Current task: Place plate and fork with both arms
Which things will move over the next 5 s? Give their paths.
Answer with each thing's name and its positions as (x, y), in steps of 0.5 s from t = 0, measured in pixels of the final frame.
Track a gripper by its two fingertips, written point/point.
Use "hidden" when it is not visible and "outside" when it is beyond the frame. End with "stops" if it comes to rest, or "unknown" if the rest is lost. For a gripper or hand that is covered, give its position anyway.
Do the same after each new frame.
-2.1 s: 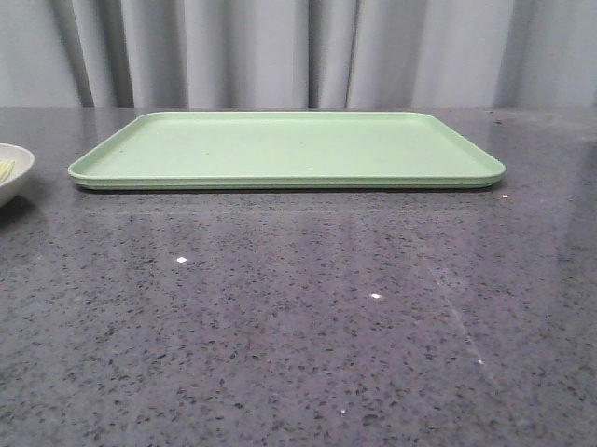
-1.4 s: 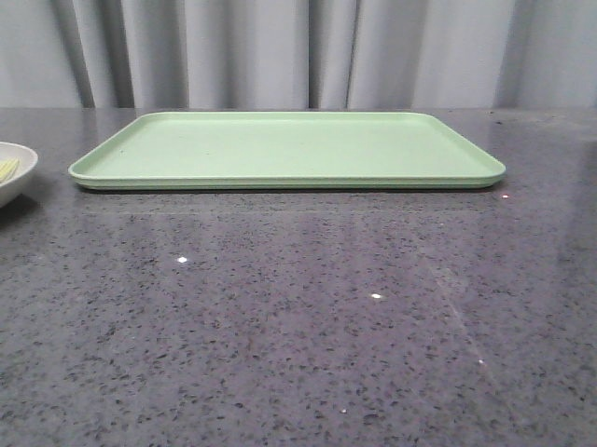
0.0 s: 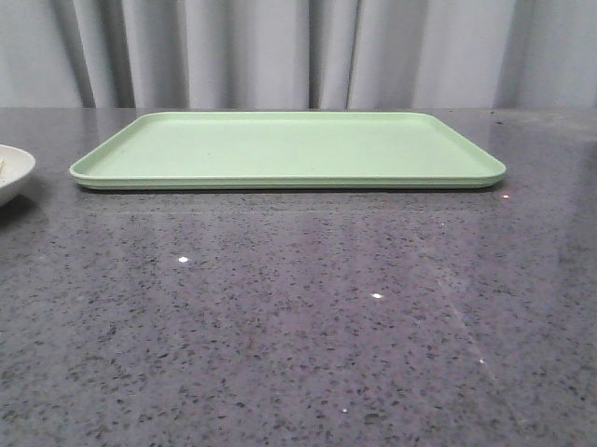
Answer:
pale pink plate: (14, 173) (21, 154) (34, 86) (72, 33) (150, 64) (228, 94) (274, 113) (272, 120) (270, 131) (268, 136) (267, 141)
yellow fork: (1, 166) (5, 146) (24, 79) (82, 18) (168, 54) (254, 90) (304, 112) (302, 119) (301, 129) (301, 134) (300, 138)
light blue spoon: hidden hidden hidden (33, 18) (122, 52) (211, 87) (264, 108) (263, 115) (261, 126) (259, 131) (257, 135)
robot's left gripper: outside outside outside outside (124, 69)/(126, 68) (194, 106)/(196, 105) (194, 119)/(196, 118) (195, 135)/(197, 134) (190, 152)/(192, 151) (190, 153)/(192, 152) (177, 161)/(206, 144)

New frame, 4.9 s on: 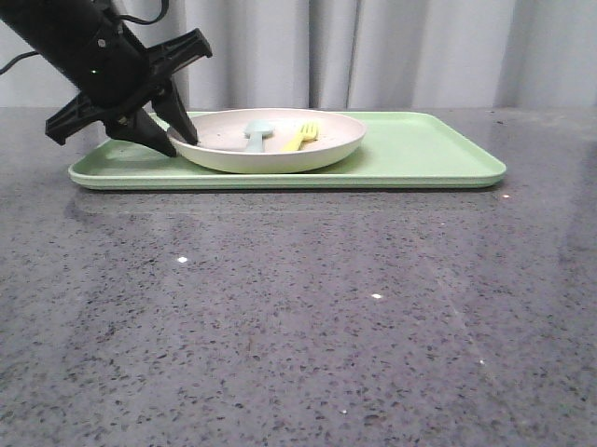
robot's left gripper: (181, 160)/(201, 148) (169, 152)/(212, 127) (115, 60)/(166, 39) outside outside stops
robot's right gripper: outside outside outside outside outside outside outside outside (317, 19)/(371, 25) (284, 98)/(335, 99) (295, 124)/(346, 124)

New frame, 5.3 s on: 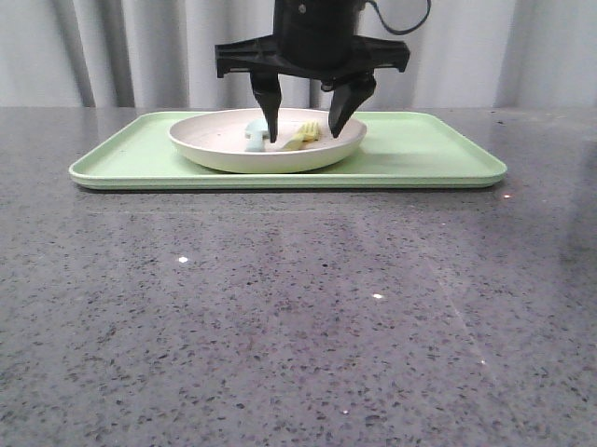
yellow fork: (300, 138) (300, 138) (301, 139) (303, 131) (360, 63) (411, 91) (411, 131) (409, 145) (410, 151) (408, 152) (402, 154)
robot's right gripper: (294, 144)/(343, 143) (290, 160)/(338, 159) (307, 160)/(316, 160) (308, 155)/(316, 155) (353, 72)/(362, 73) (433, 105)/(441, 105) (418, 156)/(427, 156) (420, 162)/(429, 162) (420, 171)/(429, 171) (416, 172)/(440, 173) (414, 158)/(454, 158)

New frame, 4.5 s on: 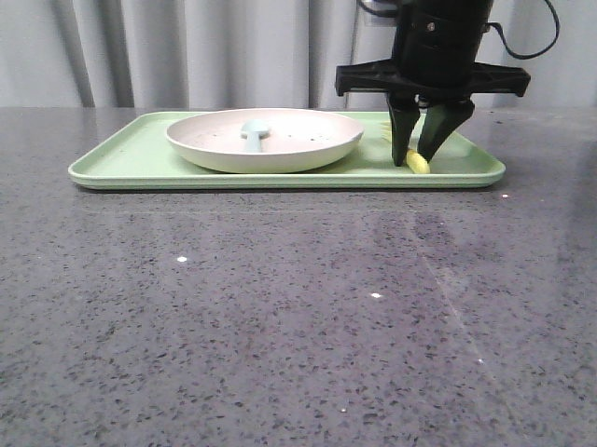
robot's right gripper: (416, 172)/(440, 173) (414, 158)/(454, 158) (469, 19)/(513, 18) outside outside stops

